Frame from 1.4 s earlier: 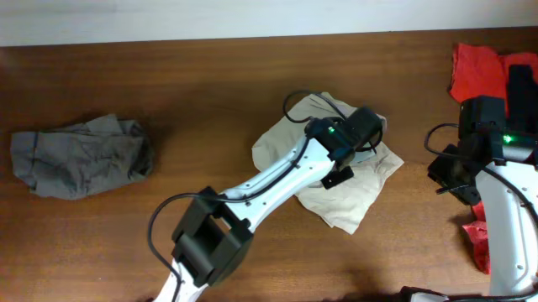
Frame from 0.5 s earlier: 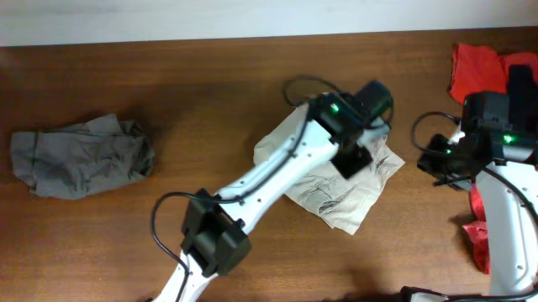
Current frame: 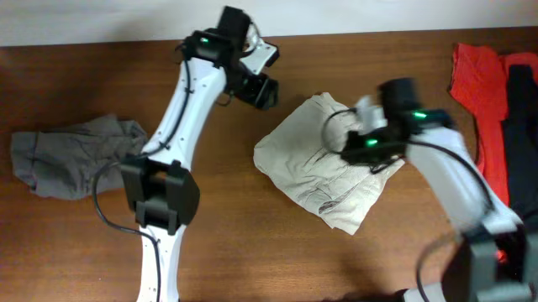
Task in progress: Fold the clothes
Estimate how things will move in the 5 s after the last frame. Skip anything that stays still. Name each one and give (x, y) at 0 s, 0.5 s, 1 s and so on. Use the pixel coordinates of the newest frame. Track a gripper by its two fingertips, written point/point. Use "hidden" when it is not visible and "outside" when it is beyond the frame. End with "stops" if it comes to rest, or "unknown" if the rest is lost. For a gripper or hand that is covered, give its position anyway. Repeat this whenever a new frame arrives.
beige shorts: (328, 163) (331, 165) (333, 168) (336, 173) (297, 141) (202, 100) (108, 112) (78, 136) (83, 138) (83, 139) (87, 144)
dark grey folded garment: (82, 157) (82, 157) (82, 157) (82, 157) (82, 157) (82, 157) (74, 163) (58, 176) stops
robot's left gripper: (253, 92)/(278, 103) (277, 112)/(294, 124) (293, 133)/(307, 146) (315, 152)/(316, 152) (268, 118)/(269, 117) (182, 74)/(183, 74) (64, 102)/(66, 100) (42, 149)/(44, 146) (34, 149)/(43, 131) (13, 106)/(13, 106) (63, 178)/(63, 178)
robot's right gripper: (339, 159)/(343, 159) (331, 188)/(332, 188) (348, 167)/(349, 167) (350, 172)/(351, 172) (351, 174)/(352, 174) (351, 174)/(352, 174) (357, 177)/(358, 177) stops

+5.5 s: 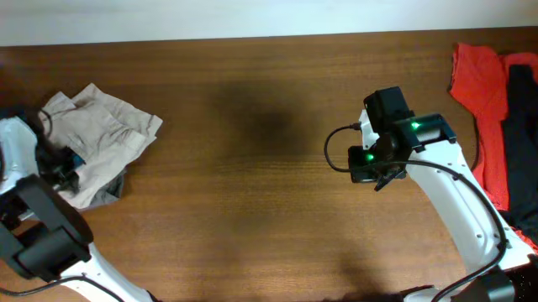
robot's left gripper: (78, 190)/(78, 190) (4, 139)/(12, 132) (48, 188)/(49, 187) (46, 148)/(54, 142) (113, 81)/(156, 94) (124, 88)/(179, 110) stops
robot's right gripper: (358, 174)/(359, 174) (358, 175)/(360, 175) (360, 180)/(361, 180) (360, 164)/(361, 164) (393, 139)/(419, 136) (392, 158)/(448, 147) (408, 158)/(468, 150) (446, 179)/(506, 190) (407, 197)/(453, 207) (393, 208)/(436, 217) (392, 214)/(434, 222)

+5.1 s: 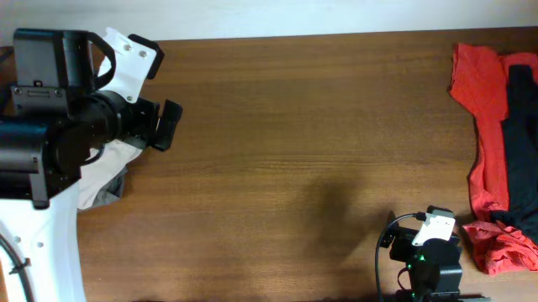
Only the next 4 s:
robot's left gripper: (124, 89)/(179, 111) (115, 63)/(174, 86) (111, 128)/(170, 143) (132, 191)/(182, 200) (140, 202)/(187, 210) stops

